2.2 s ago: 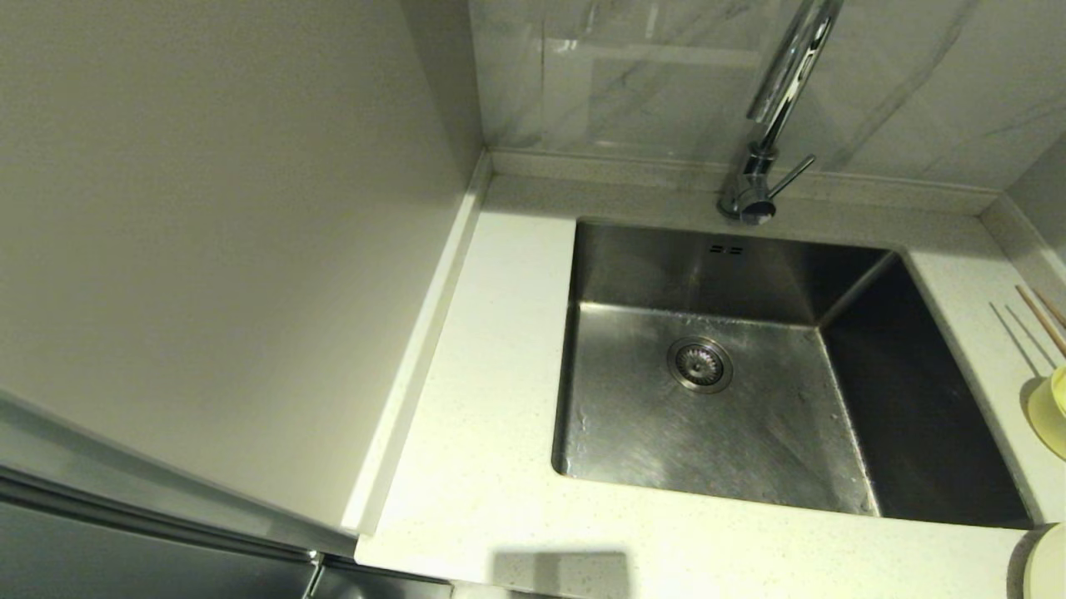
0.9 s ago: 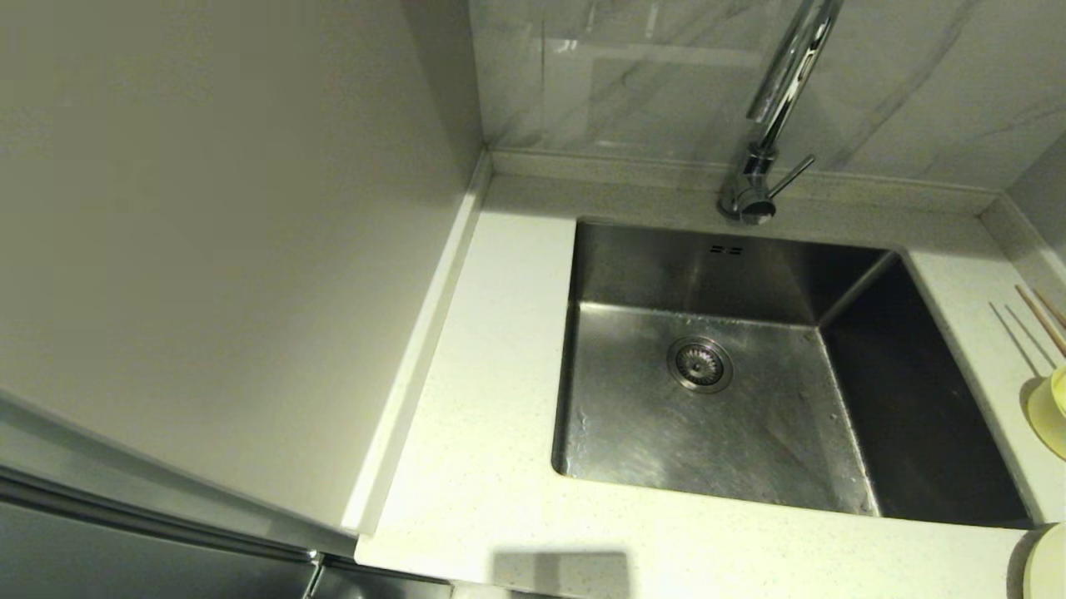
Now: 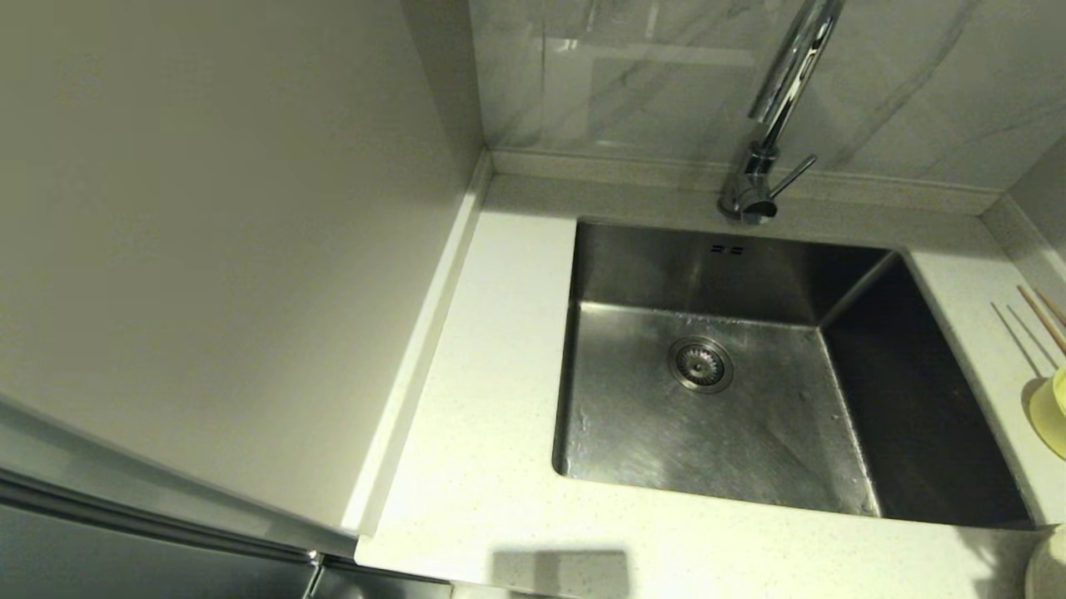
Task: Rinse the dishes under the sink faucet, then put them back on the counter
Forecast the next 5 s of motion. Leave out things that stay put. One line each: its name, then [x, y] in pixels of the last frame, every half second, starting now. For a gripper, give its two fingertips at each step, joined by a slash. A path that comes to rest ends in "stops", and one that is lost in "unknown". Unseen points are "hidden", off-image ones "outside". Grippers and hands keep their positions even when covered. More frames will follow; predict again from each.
cream plate: [1054, 569] [1054, 569] [1054, 569] [1054, 569] [1054, 569] [1054, 569] [1058, 551] [1061, 532] hidden hidden hidden
yellow bowl: [1056, 413] [1056, 413] [1056, 413] [1056, 413] [1056, 413] [1056, 413] [1053, 396] [1051, 379] [1050, 375] stops
robot's right gripper: outside outside outside outside [1045, 577]/outside [997, 551]/outside [1012, 553]/outside [1046, 565]/[1049, 566] outside outside outside

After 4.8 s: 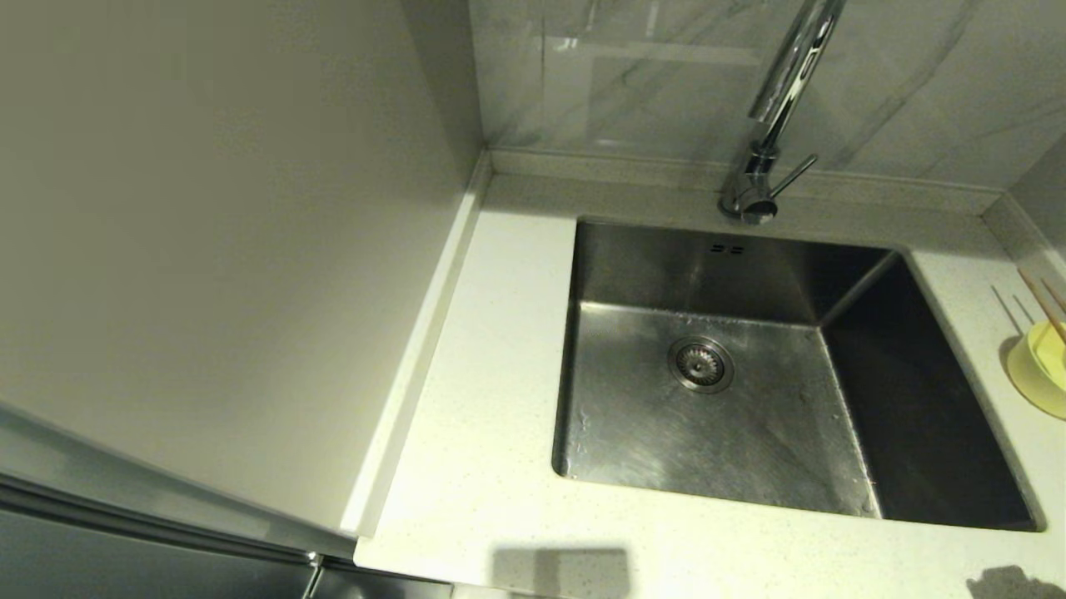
robot's right gripper: outside outside outside outside [983, 580]/outside [925, 349]/[980, 323] [904, 254]/[906, 254] [875, 196]/[877, 196] [841, 148]/[842, 149] [843, 117]/[844, 118] [819, 113]/[820, 114]

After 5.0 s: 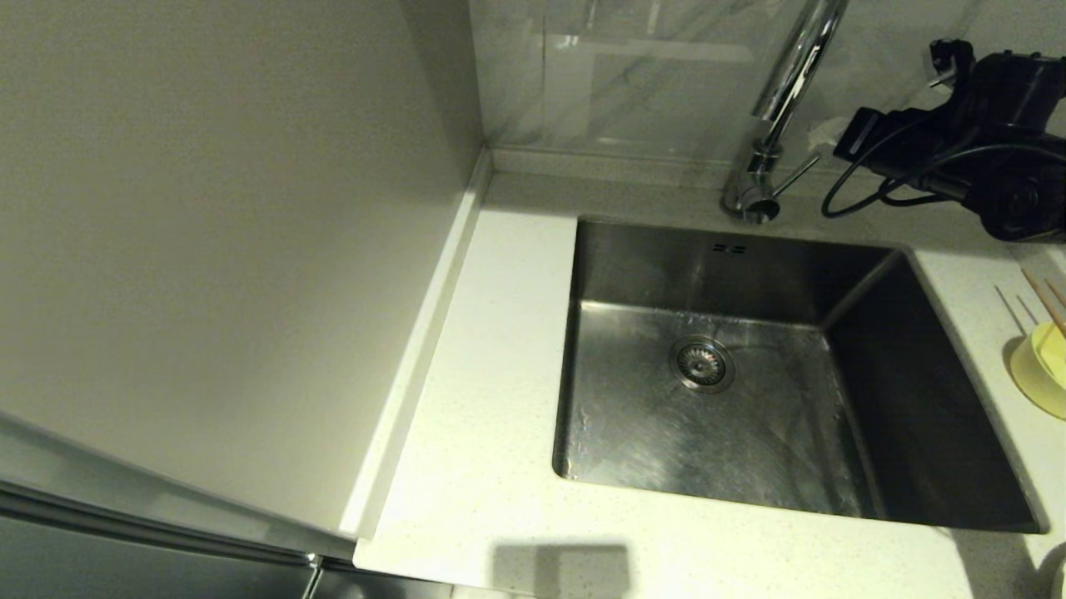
robot's right gripper: [819, 113]/[820, 114] [807, 135]/[808, 135] [802, 187]/[803, 187] [813, 162]/[814, 163] [826, 137]/[828, 137] [826, 124]/[827, 124] [810, 124]/[812, 124] [805, 128]/[806, 128] [806, 144]/[807, 144] [815, 142]/[816, 142] [844, 132]/[845, 132]

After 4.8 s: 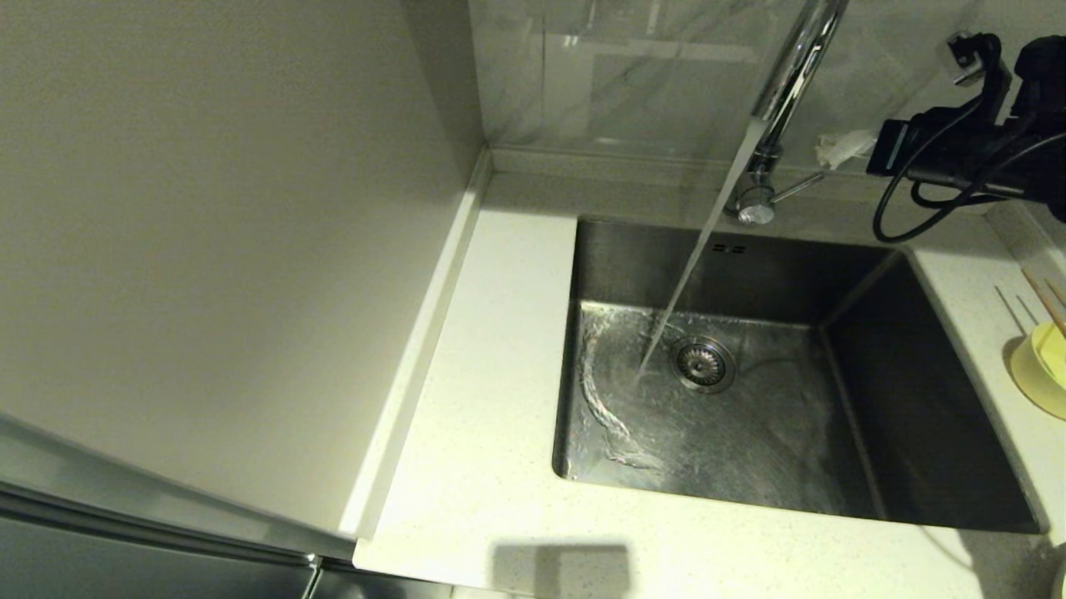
robot's right gripper: [828, 125]/[829, 125] [875, 190]/[877, 190] [1010, 330]/[1012, 330] outside outside [1061, 488]/outside [1064, 512]/outside [1042, 509]/outside [1014, 489]/outside [1012, 484]/outside [1024, 473]/outside

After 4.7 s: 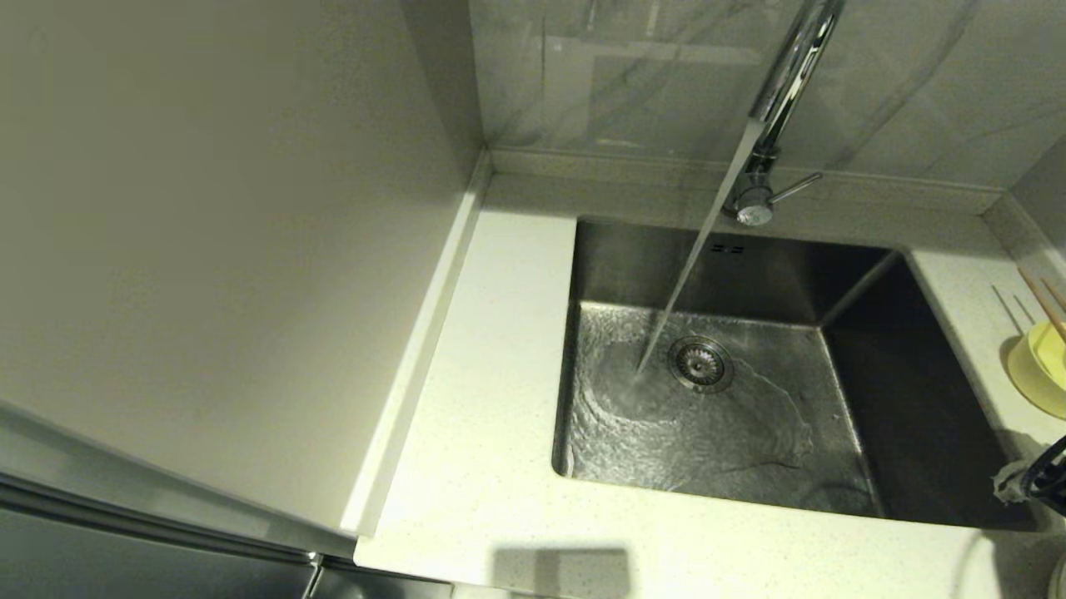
cream plate: [1059, 579] [1059, 579] [1059, 579] [1059, 579] [1059, 579] [1061, 576] [1034, 545] [909, 456] [773, 388] [712, 349] [683, 337]
robot's right gripper: [1021, 478]/outside [1030, 471]/outside outside outside outside outside [1041, 562]/[1044, 562] [893, 472]/[895, 470] [746, 388]/[748, 387] [659, 342]/[662, 340] [627, 337]/[629, 335]

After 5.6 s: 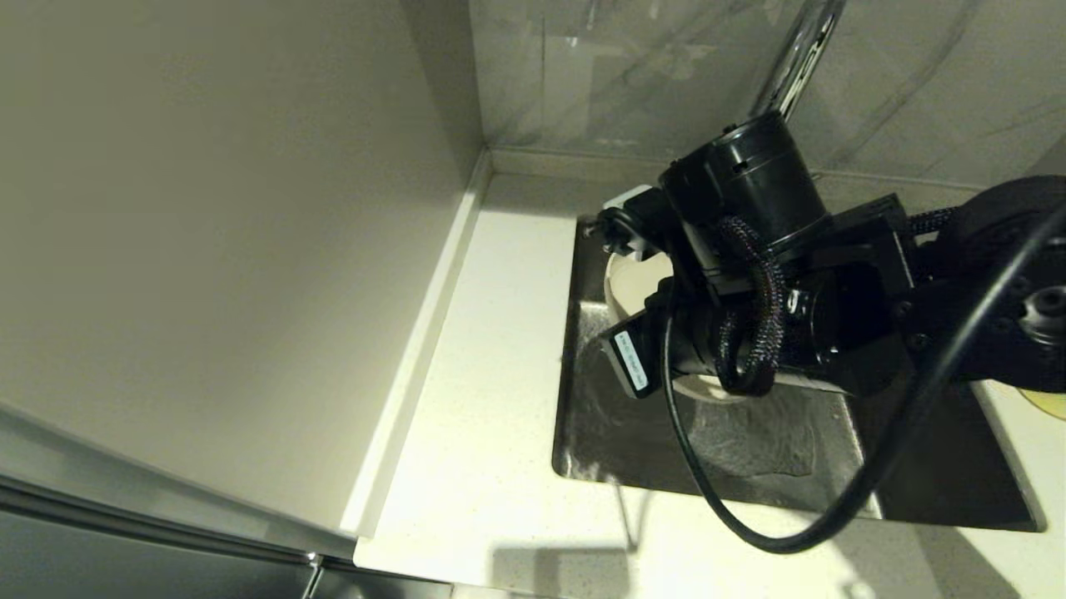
cream plate: [683, 318] [672, 305] [674, 306] [702, 339] [748, 393] [806, 408] [898, 421] [970, 449] hidden hidden hidden
robot's right gripper: [624, 311]/[626, 310] [610, 291]/[611, 290] [610, 284]/[612, 283] [627, 331]/[629, 330] [703, 415]/[705, 414] [755, 406]/[756, 405] [872, 433]/[874, 432] [931, 467]/[933, 466] [986, 473]/[989, 472] [1039, 500]/[1042, 500] outside

